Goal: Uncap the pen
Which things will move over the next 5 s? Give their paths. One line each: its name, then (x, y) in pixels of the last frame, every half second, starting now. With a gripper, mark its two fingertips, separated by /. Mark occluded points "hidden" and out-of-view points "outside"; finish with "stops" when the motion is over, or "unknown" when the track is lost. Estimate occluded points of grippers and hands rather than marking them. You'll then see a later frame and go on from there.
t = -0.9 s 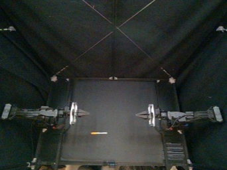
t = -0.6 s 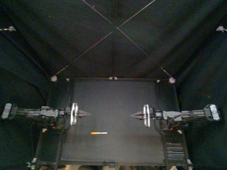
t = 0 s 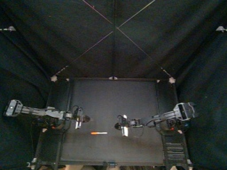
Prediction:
white pen body: (101, 133) (101, 133) (101, 133) (101, 133) (101, 131) (101, 126) (101, 123) (101, 122) (101, 122) (103, 121) (106, 120)
orange pen cap: (94, 133) (94, 133) (94, 133) (94, 133) (95, 131) (95, 127) (94, 123) (94, 123) (94, 122) (94, 120) (93, 120)
robot's left gripper: (91, 121)/(91, 121) (91, 121)/(90, 122) (91, 120)/(90, 124) (91, 119)/(90, 125) (91, 118)/(90, 125) (93, 117)/(91, 126) (94, 117)/(93, 126) (95, 117)/(95, 126) (95, 117)/(95, 124) (96, 119)/(95, 122) (95, 118)/(95, 122)
robot's right gripper: (116, 131)/(116, 130) (108, 139)/(108, 132) (105, 138)/(106, 131) (106, 137)/(107, 130) (108, 134)/(108, 133) (108, 126)/(108, 124) (107, 125)/(107, 123) (107, 124)/(107, 123) (107, 124)/(107, 123) (109, 123)/(109, 122) (114, 122)/(114, 120)

